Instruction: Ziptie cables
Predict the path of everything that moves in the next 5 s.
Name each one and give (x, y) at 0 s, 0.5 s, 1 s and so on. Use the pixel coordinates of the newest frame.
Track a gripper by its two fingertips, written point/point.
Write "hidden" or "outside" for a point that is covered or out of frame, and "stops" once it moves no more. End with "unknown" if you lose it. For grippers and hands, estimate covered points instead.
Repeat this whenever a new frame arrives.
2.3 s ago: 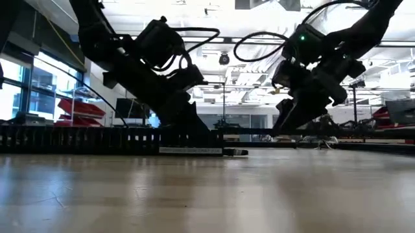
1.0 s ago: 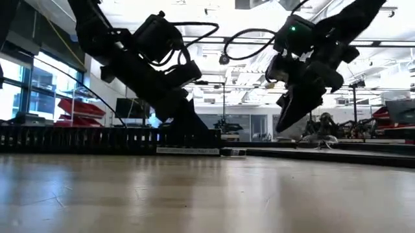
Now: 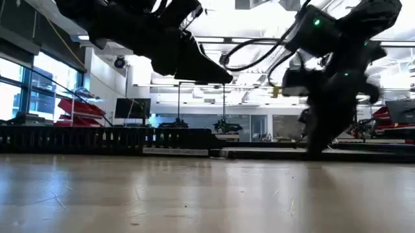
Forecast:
long black raceway cover: (322, 155) (320, 127) (320, 126) (319, 123) (321, 111) (315, 130) (311, 143) (309, 149) (310, 154) (310, 159) (310, 161)
left gripper: (233, 79)/(230, 80) (238, 89)/(234, 92) (234, 103)/(230, 103) (233, 111)/(220, 114) (245, 96)/(186, 124) (231, 117)/(152, 141) (228, 127)/(194, 139) (228, 122)/(205, 139) (226, 110)/(206, 132) (223, 97)/(206, 121) (230, 69)/(215, 92)
right gripper: (314, 157)/(309, 154) (322, 121)/(316, 118) (319, 119)/(313, 117) (314, 114)/(307, 111) (300, 93)/(291, 91) (326, 87)/(301, 91) (324, 104)/(311, 107) (336, 107)/(313, 112) (347, 112)/(316, 116) (356, 118)/(320, 120) (349, 133)/(312, 130)

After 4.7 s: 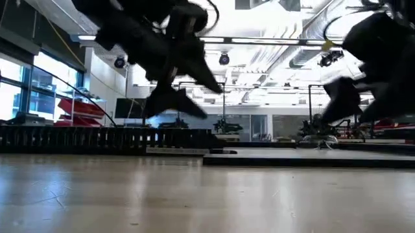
left gripper: (222, 92)/(207, 117) (235, 54)/(221, 74) (235, 60)/(220, 78) (235, 60)/(220, 78) (235, 60)/(220, 78) (235, 60)/(220, 78) (237, 60)/(223, 82) (236, 67)/(222, 86) stops
right gripper: (360, 121)/(322, 122) (341, 140)/(306, 136) (330, 161)/(302, 153) (321, 161)/(300, 154) (314, 160)/(300, 155) (317, 160)/(302, 155) (329, 145)/(311, 140) (313, 123)/(304, 119) (310, 125)/(302, 120) (315, 143)/(304, 135) (320, 161)/(305, 150)

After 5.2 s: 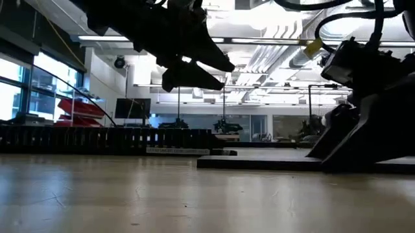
long black raceway cover: (307, 164) (309, 163) (312, 156) (312, 133) (315, 114) (318, 111) (319, 113) (318, 115) stops
left gripper: (234, 69)/(224, 87) (234, 69)/(224, 87) (232, 70)/(223, 88) (224, 80)/(219, 94) (210, 100)/(207, 107) (197, 123)/(193, 124) (202, 135)/(198, 135) (206, 138)/(202, 139) (210, 139)/(206, 140) (213, 140)/(209, 140) (216, 140)/(212, 140)
right gripper: (322, 168)/(306, 157) (319, 167)/(307, 157) (326, 160)/(311, 148) (326, 138)/(309, 127) (319, 118)/(309, 110) (316, 115)/(309, 107) (316, 116)/(309, 109) (313, 118)/(306, 112) (307, 121)/(300, 116) (302, 123)/(296, 118) (303, 122)/(298, 118)

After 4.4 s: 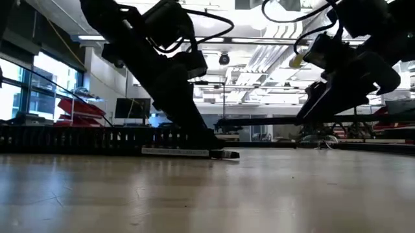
long black raceway cover: (316, 120) (317, 119) (317, 117) (318, 117) (318, 118) (319, 118) (320, 117) (320, 118) (318, 124) (317, 132) (314, 130)
black cable with connector: (121, 151) (124, 150) (127, 150) (129, 150) (130, 151) (130, 151) (130, 151) (130, 151) (130, 151) (130, 151) (126, 151)
black zip tie: (64, 89) (66, 84) (68, 79) (69, 76) (65, 80) (67, 79) (69, 77) (69, 77) (69, 77) (69, 76) (64, 77)
left gripper: (213, 140)/(208, 140) (216, 140)/(211, 140) (219, 140)/(214, 140) (221, 137)/(217, 138) (220, 126)/(217, 126) (222, 132)/(218, 133) (223, 138)/(219, 139) stops
right gripper: (302, 123)/(296, 118) (303, 123)/(297, 118) (304, 122)/(299, 117) (305, 122)/(301, 116) (308, 121)/(303, 116) (309, 120)/(303, 115) (309, 120)/(303, 115) (308, 120)/(302, 115) (305, 127)/(300, 122) (303, 134)/(297, 130) (294, 134)/(289, 130)

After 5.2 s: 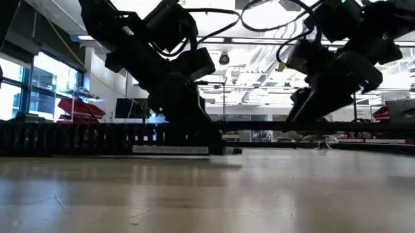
long black raceway cover: (311, 127) (312, 128) (312, 128) (312, 129) (312, 130) (313, 131) (314, 131) (314, 131) (311, 130) (307, 128) (302, 131)
black zip tie: (60, 78) (60, 80) (59, 83) (61, 84) (65, 82) (63, 85) (63, 86) (63, 86) (64, 84) (66, 82) (62, 86)
left gripper: (220, 139)/(215, 140) (208, 139)/(203, 140) (196, 140)/(190, 140) (191, 140)/(185, 140) (193, 139)/(188, 139) (196, 138)/(191, 139) (202, 138)/(197, 139) (208, 138)/(203, 139) (210, 139)/(205, 139) (211, 139)/(206, 140) (204, 139)/(199, 139)
right gripper: (287, 131)/(283, 127) (289, 132)/(284, 127) (290, 132)/(285, 128) (292, 133)/(286, 129) (292, 133)/(286, 129) (295, 134)/(288, 130) (297, 135)/(291, 130) (299, 135)/(293, 130) (295, 133)/(289, 129) (291, 131)/(284, 128) (286, 133)/(277, 129)

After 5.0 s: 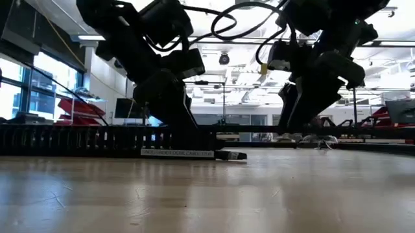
black slotted cable raceway: (107, 142) (106, 142) (106, 142) (105, 142) (105, 142) (104, 142) (104, 142) (103, 142) (100, 142) stops
black cable with connector: (125, 151) (124, 151) (124, 151) (123, 151) (123, 151) (123, 151) (123, 151) (121, 151) (119, 151) stops
black zip tie: (62, 86) (61, 85) (60, 85) (60, 85) (60, 85) (59, 85) (59, 85) (56, 85) (50, 91) (46, 92) (44, 92)
left gripper: (204, 139)/(199, 140) (208, 130)/(204, 131) (211, 124)/(207, 125) (211, 132)/(207, 133) (211, 140)/(207, 141) (210, 140)/(206, 141) (210, 140)/(206, 141) (207, 140)/(202, 141) (201, 140)/(196, 141) (195, 140)/(189, 141) (188, 140)/(182, 140)
right gripper: (286, 133)/(278, 129) (286, 132)/(277, 128) (285, 131)/(277, 128) (285, 133)/(276, 129) (285, 134)/(276, 130) (342, 108)/(335, 108) outside outside outside outside outside

